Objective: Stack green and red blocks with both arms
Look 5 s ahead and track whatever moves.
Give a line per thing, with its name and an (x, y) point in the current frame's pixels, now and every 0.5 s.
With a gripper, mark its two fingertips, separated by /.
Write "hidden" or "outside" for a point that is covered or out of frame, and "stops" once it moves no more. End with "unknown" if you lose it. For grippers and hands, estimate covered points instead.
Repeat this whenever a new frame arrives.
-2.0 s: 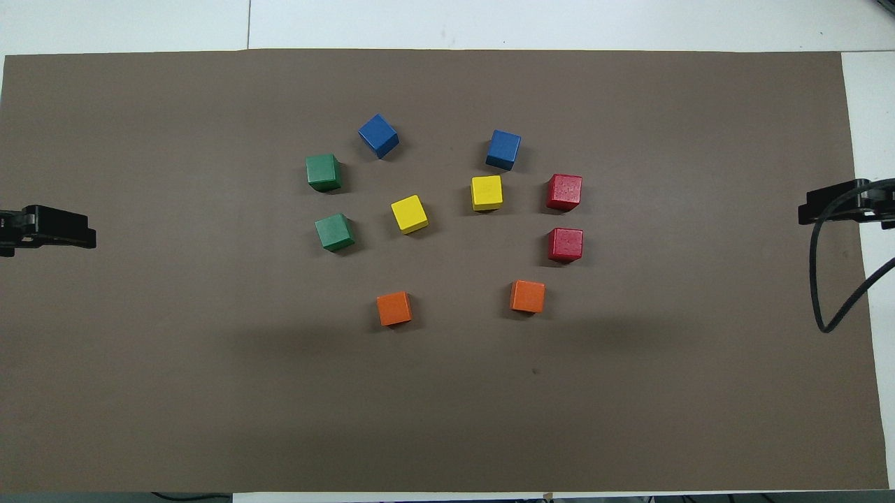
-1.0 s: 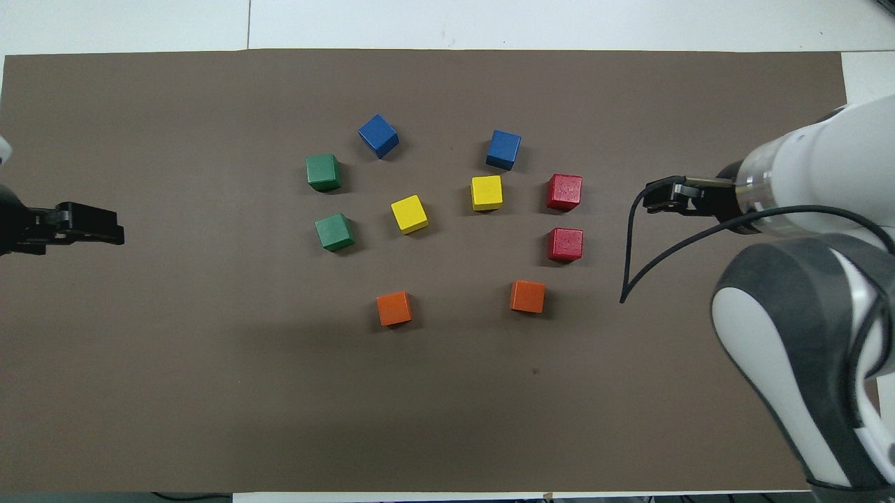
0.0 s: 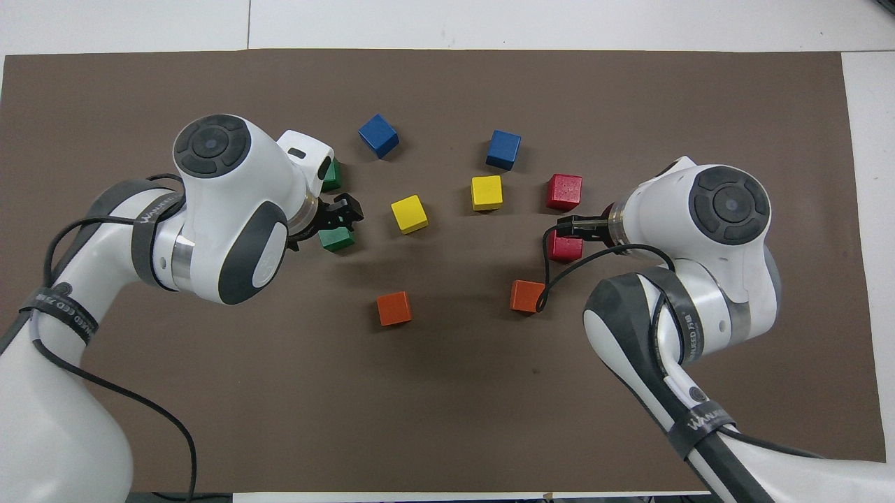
green block: (334, 232) (334, 232) (334, 232) (332, 231) (327, 229) (194, 214) (92, 239) (115, 238) (121, 236) stops
red block: (565, 245) (565, 245) (565, 245) (580, 237) (606, 224) (729, 198) (720, 210) (716, 219) stops
robot's left gripper: (346, 222)/(296, 241) (356, 218)/(310, 238) (358, 218)/(313, 238) (351, 231)/(326, 241) (344, 227)/(318, 237) (215, 215)/(185, 223) (113, 242)/(84, 246) (132, 240)/(104, 243) (137, 238)/(109, 241) (138, 238)/(111, 241) (144, 237)/(97, 241)
robot's right gripper: (625, 233)/(571, 230) (614, 234)/(563, 227) (597, 242)/(549, 234) (587, 244)/(543, 237) (621, 222)/(591, 219) (746, 196)/(715, 197) (733, 208)/(704, 209) (730, 217)/(701, 218) stops

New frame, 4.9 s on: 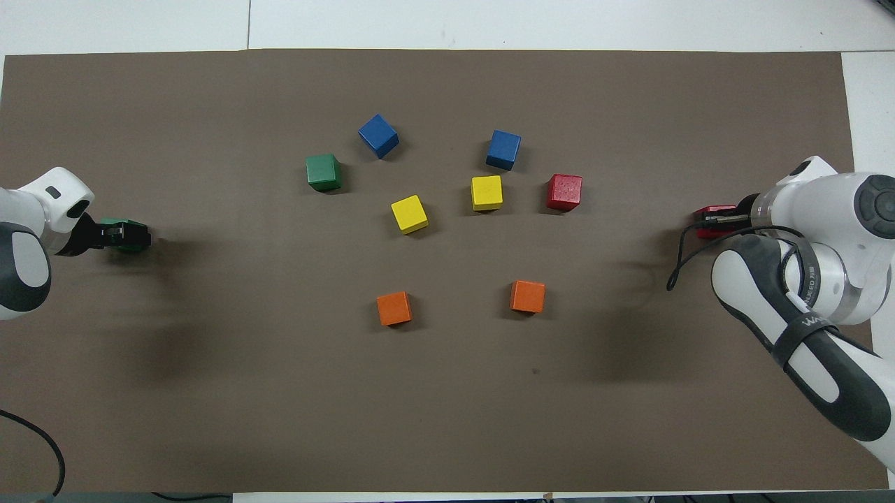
green block: (323, 172) (323, 172) (323, 172) (323, 172) (323, 172) (323, 172) (323, 172) (309, 167) (234, 169) (128, 197) (80, 223)
red block: (564, 191) (564, 191) (564, 191) (564, 191) (564, 191) (564, 191) (564, 191) (592, 187) (694, 198) (762, 213) (748, 214)
robot's left gripper: (143, 237)/(100, 241) (132, 220)/(83, 224) (196, 172)/(143, 181) (306, 163)/(256, 174) (327, 159)/(279, 169) (348, 164)/(301, 173) (338, 164)/(307, 170) (332, 168)/(305, 172) (251, 151)/(221, 156) (141, 194)/(110, 192) (97, 220)/(67, 216)
robot's right gripper: (731, 219)/(702, 220) (750, 216)/(700, 217) (759, 179)/(698, 173) (634, 165)/(579, 152) (603, 168)/(554, 157) (591, 177)/(542, 171) (590, 192)/(543, 188) (595, 190)/(567, 187) (721, 192)/(687, 192) (776, 212)/(744, 213) (763, 213)/(731, 213)

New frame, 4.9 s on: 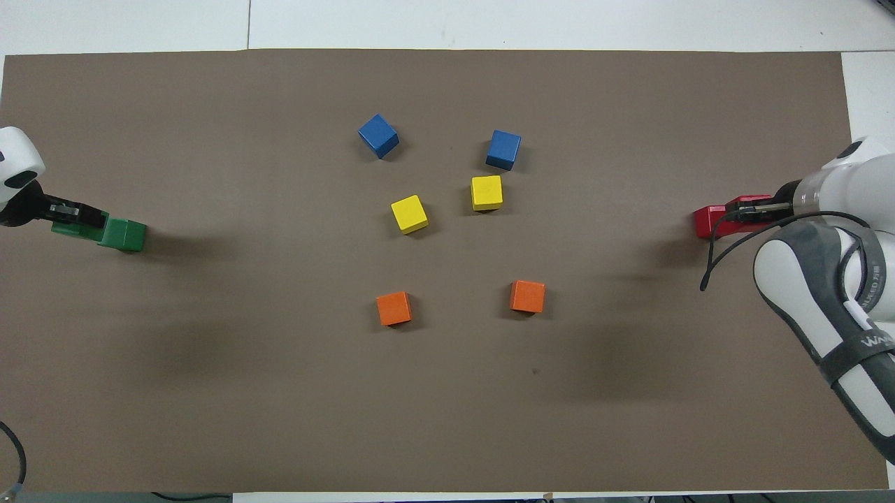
green block: (78, 222) (90, 226) (98, 228) stops
robot's left gripper: (96, 220)/(66, 215) (111, 225)/(81, 221) (115, 227)/(86, 223) (115, 225)/(86, 221) (119, 225)/(79, 220) (120, 223)/(68, 216) (87, 200)/(30, 199) (60, 195)/outside (40, 229)/outside (62, 237)/outside (62, 242)/outside
robot's right gripper: (764, 213)/(732, 213) (754, 211)/(723, 212) (747, 211)/(716, 212) (745, 214)/(715, 215) (745, 216)/(714, 216) (744, 216)/(714, 216) (745, 216)/(715, 216) (745, 216)/(715, 216) (745, 216)/(715, 216) (761, 210)/(708, 212) (768, 196)/(710, 197)

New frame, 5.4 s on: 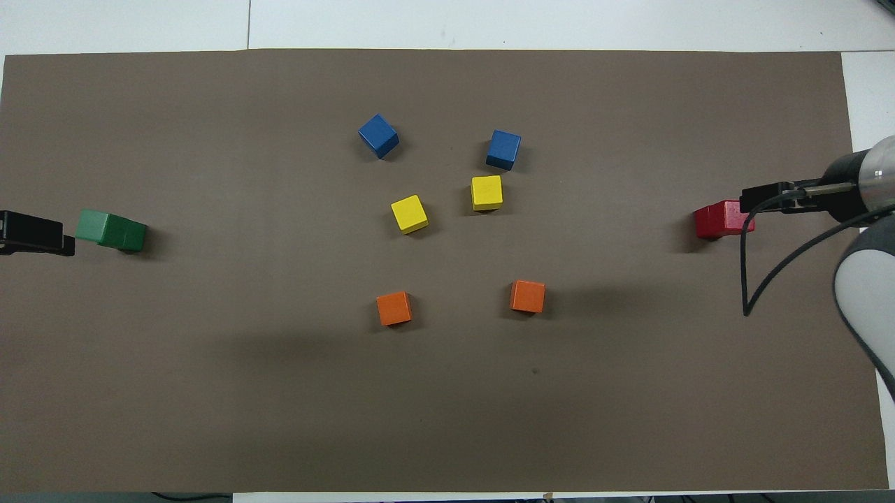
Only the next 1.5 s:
robot's right gripper: (819, 202)/(749, 205) (868, 218)/(789, 220) (887, 230)/(806, 231) (883, 231)/(803, 232)

